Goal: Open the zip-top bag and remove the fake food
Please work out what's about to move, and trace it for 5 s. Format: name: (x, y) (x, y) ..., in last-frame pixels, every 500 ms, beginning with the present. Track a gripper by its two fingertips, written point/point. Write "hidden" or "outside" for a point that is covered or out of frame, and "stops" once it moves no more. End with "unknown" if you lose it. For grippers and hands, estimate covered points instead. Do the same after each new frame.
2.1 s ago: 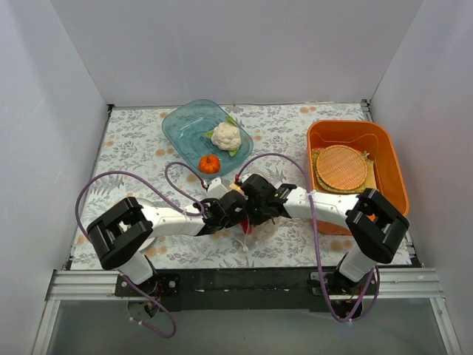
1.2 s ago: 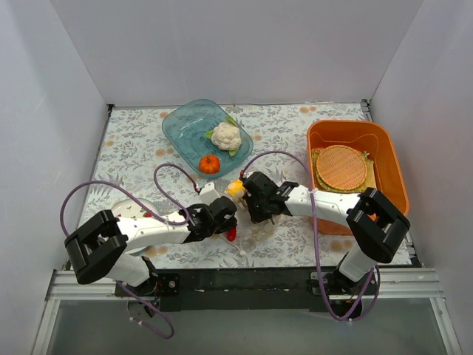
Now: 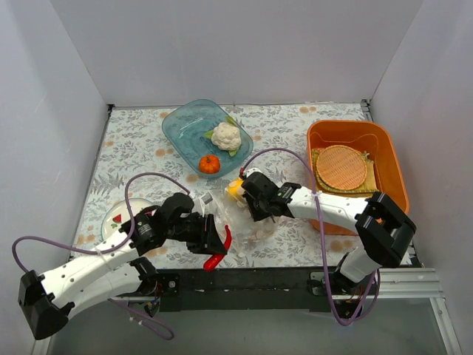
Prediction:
red chili pepper: (221, 250) (222, 212) (206, 152) (196, 145) (188, 141) stops
bunch of red fruit with green leaf: hidden hidden (269, 202) (268, 202) (267, 201) (265, 201) (263, 202) (260, 205) (256, 210) stops
robot's left gripper: (221, 253)/(227, 252) (238, 199)/(244, 198) (206, 153)/(210, 148) (195, 153)/(206, 143) (192, 196)/(197, 193) (225, 220)/(230, 216) (227, 216)/(234, 210) (219, 213)/(232, 204) (215, 209)/(230, 200) (208, 207)/(228, 199) (212, 204)/(228, 198)
robot's right gripper: (254, 215)/(254, 215) (253, 210)/(253, 210) (254, 205)/(254, 205) (256, 205)/(256, 205) (251, 193)/(255, 191) (241, 180)/(246, 179) (240, 182)/(247, 180) (237, 190)/(244, 187) (232, 196)/(240, 192) (232, 198)/(240, 192) (236, 196)/(245, 191)

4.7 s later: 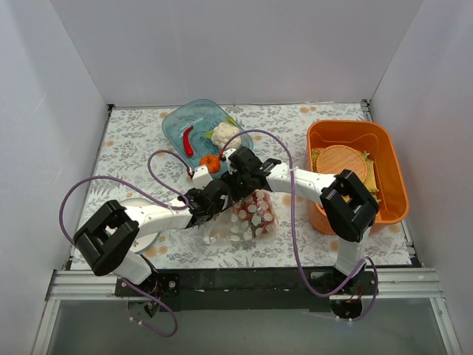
yellow lemon: hidden hidden (209, 197) (194, 159) (196, 149) stops
bunch of red fruit with green leaf: (254, 212) (256, 213) (256, 213) (256, 213) (256, 213) (256, 213) (256, 212) (255, 207) (247, 203) stops
robot's left gripper: (210, 204)/(227, 198) (211, 206)/(228, 201) (202, 208)/(218, 201) (189, 169)/(204, 158) (192, 148)/(210, 135) (180, 172)/(194, 162) (204, 215)/(209, 212) (216, 226)/(217, 225) (217, 227)/(218, 226) (225, 224)/(230, 221) (230, 227)/(236, 223)
robot's right gripper: (231, 198)/(240, 193) (241, 192)/(250, 188) (243, 187)/(252, 184) (242, 185)/(252, 181) (242, 179)/(253, 175) (253, 188)/(268, 183) (256, 189)/(265, 186) (258, 179)/(258, 179) (255, 167)/(255, 167) (256, 173)/(268, 169) (263, 199)/(275, 195)

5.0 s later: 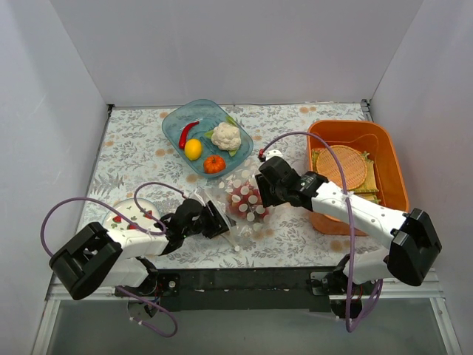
robot's left gripper: (230, 227)/(236, 223) (234, 227)/(242, 220) (240, 225)/(245, 221) (239, 222)/(240, 221) (238, 224)/(240, 222) (237, 224)/(239, 223) (237, 223)/(241, 221) (243, 226)/(249, 221) (253, 225)/(257, 222) (253, 222)/(255, 221) (245, 221)/(246, 220)
robot's right gripper: (263, 199)/(275, 195) (264, 206)/(266, 205) (249, 218)/(249, 218) (243, 206)/(250, 203) (226, 216)/(237, 208) (227, 211)/(227, 211) (222, 207)/(222, 207) (221, 208)/(221, 208) (224, 208)/(224, 208) (226, 207)/(226, 207) (230, 207)/(230, 207)

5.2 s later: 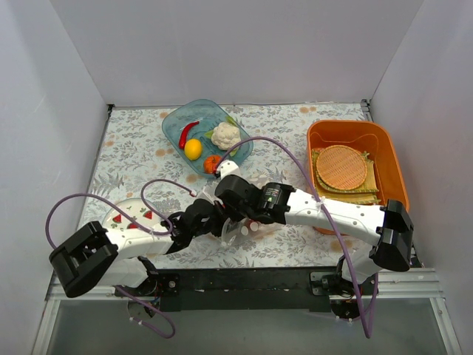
clear polka-dot zip-top bag: (242, 208) (237, 210) (231, 214) (231, 213) (235, 211) (237, 206) stops
bunch of red fruit with green leaf: (239, 210) (234, 211) (229, 212) (228, 212) (228, 214) (228, 218) (224, 230) (222, 240) (222, 241) (221, 222) (217, 194)
robot's left gripper: (241, 223)/(242, 222) (232, 225)/(233, 224) (223, 224)/(224, 223) (219, 224)/(221, 223) (217, 220)/(218, 219) (222, 221)/(224, 221) (220, 228)/(222, 227) (217, 238)/(219, 238) (219, 238)/(221, 238) (221, 218)/(223, 217) (217, 177)/(219, 177)
robot's right gripper: (231, 209)/(231, 209) (227, 215)/(240, 206) (254, 222)/(271, 214) (269, 216)/(269, 216) (277, 206)/(277, 206) (277, 190)/(277, 190) (275, 184)/(275, 184) (272, 180)/(272, 180) (272, 180)/(272, 180) (273, 183)/(273, 183) (274, 183)/(274, 183)

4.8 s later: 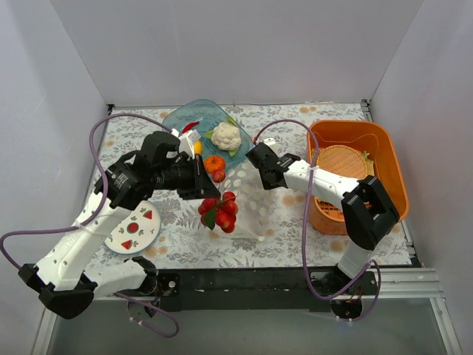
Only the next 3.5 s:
clear polka-dot zip-top bag: (239, 203) (235, 204) (233, 204) (231, 205) stops
bunch of red fruit with green leaf: (218, 206) (214, 175) (204, 143) (200, 123) (200, 134) stops
robot's left gripper: (219, 194)/(221, 194) (218, 163)/(220, 162) (208, 135)/(209, 134) (203, 111)/(204, 110) (193, 138)/(207, 122) (186, 143)/(205, 129) (207, 192)/(231, 187) unknown
robot's right gripper: (274, 183)/(274, 183) (274, 186)/(274, 186) (275, 191)/(275, 191) (272, 191)/(272, 191) (268, 196)/(276, 193) (262, 192)/(276, 187) (260, 187)/(281, 180) unknown

